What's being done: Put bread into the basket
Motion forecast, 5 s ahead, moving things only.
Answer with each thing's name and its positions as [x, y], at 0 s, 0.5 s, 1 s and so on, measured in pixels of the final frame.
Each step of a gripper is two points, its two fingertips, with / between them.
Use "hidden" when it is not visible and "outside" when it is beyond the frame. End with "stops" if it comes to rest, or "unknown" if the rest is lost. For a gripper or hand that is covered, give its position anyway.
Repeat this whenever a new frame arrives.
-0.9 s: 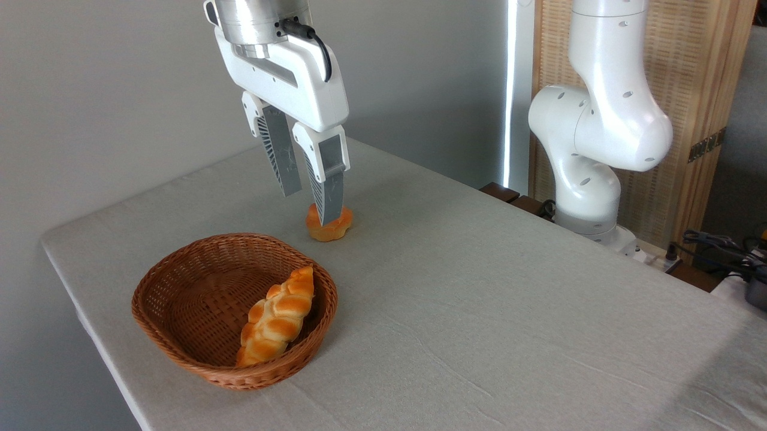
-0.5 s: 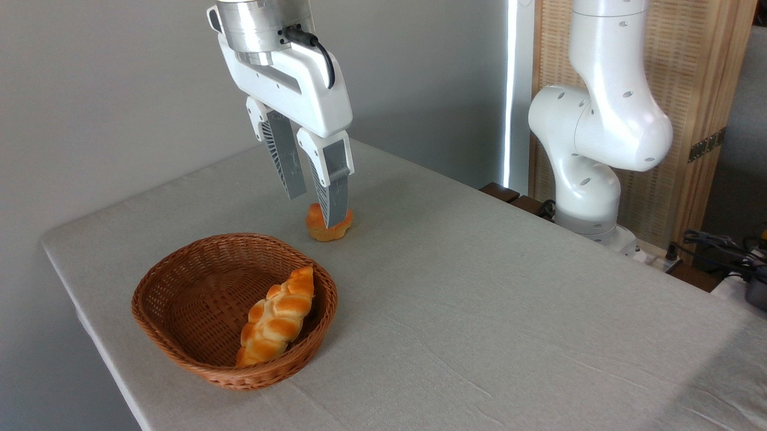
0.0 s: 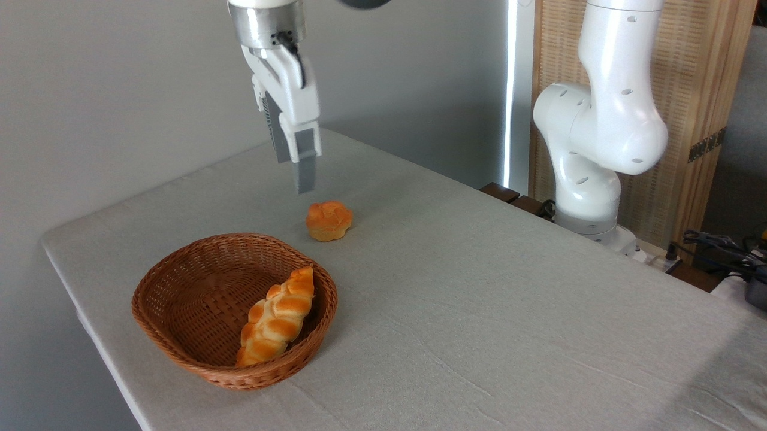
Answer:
round golden bread muffin: [328, 221] [328, 221] [329, 221] [330, 221] [327, 222] [304, 232] [268, 246] [233, 261] [219, 269] stops
robot gripper: [307, 192]/[284, 162] [320, 212]/[307, 186] [329, 227]/[322, 204] [328, 225]/[326, 212] [327, 221]/[324, 211] [305, 228]/[304, 219] [269, 243]/[271, 232] [234, 259]/[237, 246] [247, 246]/[244, 226] [294, 215]/[276, 183] [316, 207]/[289, 173]

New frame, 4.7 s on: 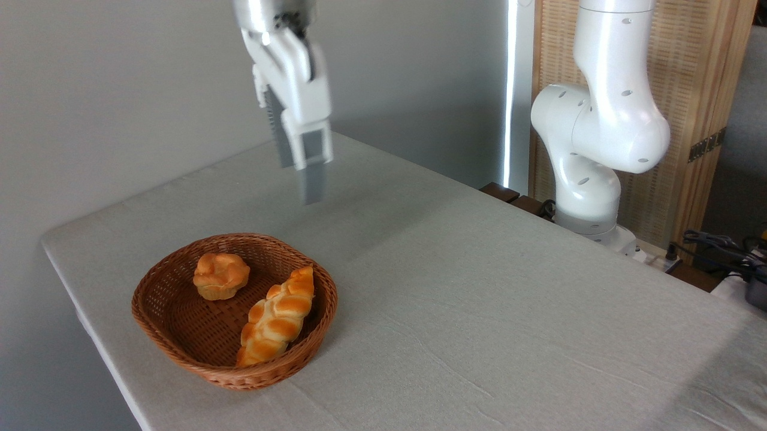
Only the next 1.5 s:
robot gripper: [313, 202]/[289, 166] [318, 210]/[289, 177] [323, 217]/[289, 187] [327, 223]/[289, 195]

